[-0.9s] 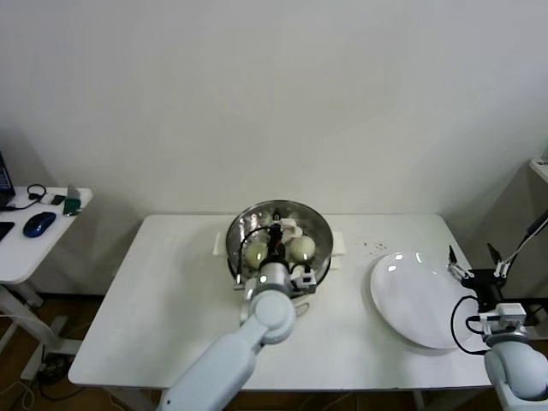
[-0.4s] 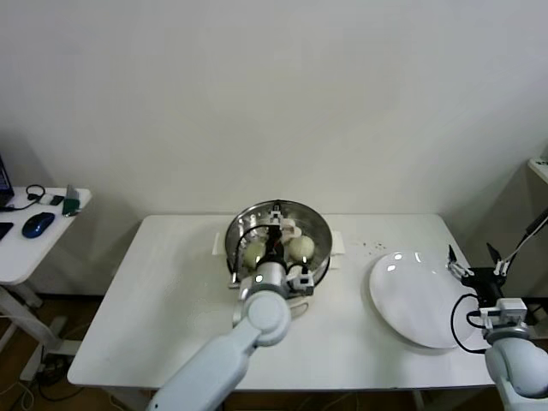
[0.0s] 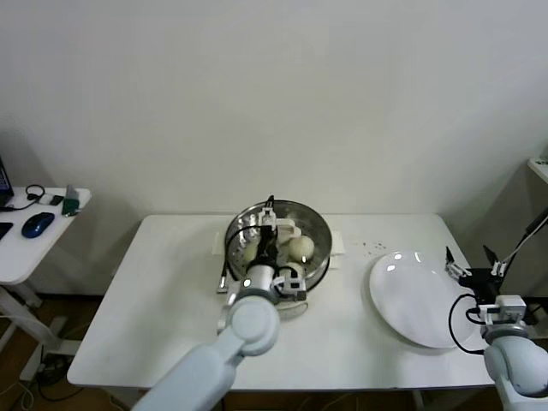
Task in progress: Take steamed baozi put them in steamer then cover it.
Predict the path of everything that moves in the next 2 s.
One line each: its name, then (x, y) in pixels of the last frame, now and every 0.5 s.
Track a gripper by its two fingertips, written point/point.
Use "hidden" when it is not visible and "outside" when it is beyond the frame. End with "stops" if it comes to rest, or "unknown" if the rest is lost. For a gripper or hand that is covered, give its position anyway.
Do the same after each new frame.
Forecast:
robot's left gripper: (270, 199)/(273, 224) (259, 208)/(266, 235) (206, 208)/(228, 232) (151, 235)/(189, 248) (129, 258)/(170, 262)
robot's right gripper: (489, 249)/(450, 249) (482, 250)/(445, 251) (467, 250)/(430, 252) (446, 251)/(410, 252) (443, 253)/(407, 254)

